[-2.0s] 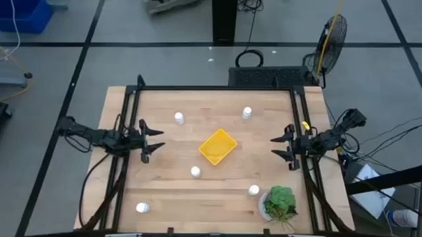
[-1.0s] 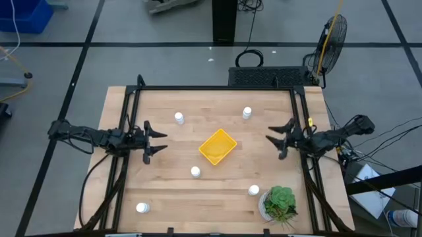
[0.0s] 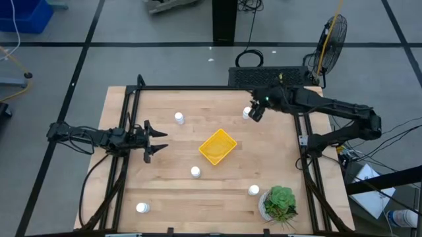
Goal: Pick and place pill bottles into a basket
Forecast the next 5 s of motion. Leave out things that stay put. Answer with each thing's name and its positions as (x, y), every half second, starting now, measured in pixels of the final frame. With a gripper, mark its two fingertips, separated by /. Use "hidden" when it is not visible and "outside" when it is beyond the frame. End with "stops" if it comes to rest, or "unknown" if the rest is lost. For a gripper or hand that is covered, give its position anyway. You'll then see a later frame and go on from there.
white pill bottle: (247, 113) (247, 113) (247, 113) hidden (247, 113) (247, 113) (247, 113) hidden (231, 117) (224, 130) (220, 139)
robot's right gripper: (250, 99)/(256, 92) (252, 100)/(261, 91) (248, 109)/(256, 100) (243, 111)/(250, 102) (243, 114)/(251, 105) (242, 117)/(249, 108) (243, 116)/(248, 108) (241, 112)/(244, 108) (235, 114)/(237, 110) (223, 131)/(225, 125) (221, 139)/(223, 133)

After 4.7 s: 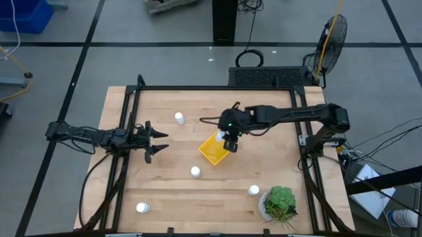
robot's right gripper: (222, 135)/(224, 130) (220, 142)/(221, 136) (219, 144)/(220, 139) (218, 144)/(219, 138) (216, 149)/(219, 135) (218, 145)/(222, 129) (238, 164)/(244, 150) (247, 174)/(256, 162) (249, 184)/(258, 172) (251, 191)/(260, 179) (250, 195)/(258, 183)

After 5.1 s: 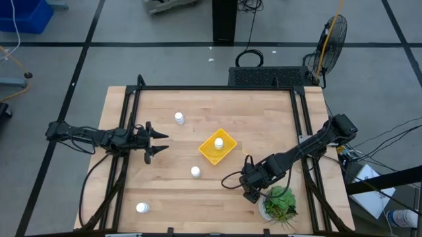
white pill bottle: hidden hidden hidden hidden hidden (231, 158) (229, 143) (228, 134) (228, 140) stops
robot's right gripper: (250, 195)/(258, 183) (249, 194)/(257, 183) (249, 197)/(256, 185) (250, 195)/(256, 186) (248, 189)/(251, 184) (237, 172)/(240, 166) (231, 140)/(233, 134) (233, 133)/(235, 127) (232, 143)/(233, 137) (227, 146)/(229, 140) (229, 143)/(230, 136)

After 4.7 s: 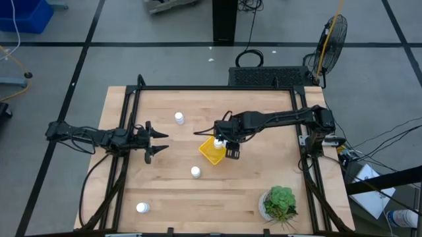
robot's right gripper: (229, 144)/(230, 138) (230, 143)/(231, 137) (229, 144)/(231, 138) (229, 142)/(230, 136) (229, 146)/(230, 141) (228, 148)/(229, 143) (227, 152)/(229, 142) (226, 149)/(228, 139) (218, 131)/(220, 119) (261, 117)/(266, 106) (266, 131)/(268, 120)

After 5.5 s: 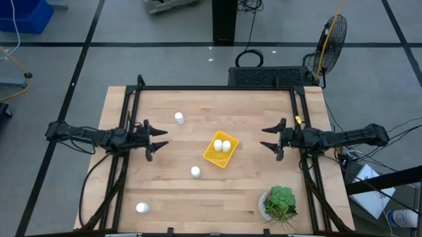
robot's left gripper: (168, 132)/(169, 141) (162, 122)/(166, 130) (161, 122)/(168, 128) (168, 114)/(174, 120) (168, 108)/(177, 117) (173, 111)/(182, 121) (174, 111)/(181, 122) stops

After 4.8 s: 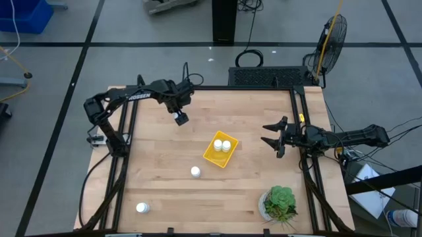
white pill bottle: (178, 117) (179, 118) (178, 118) (178, 118) hidden hidden hidden hidden (207, 142) (212, 155) (214, 150)
robot's left gripper: (177, 110)/(183, 120) (177, 113)/(182, 124) (175, 114)/(181, 124) (175, 113)/(181, 124) (177, 112)/(181, 122) (178, 115)/(180, 121) (186, 118)/(188, 124) (199, 121)/(200, 128) (205, 138)/(204, 146) (210, 149)/(209, 156) (211, 144)/(210, 151)

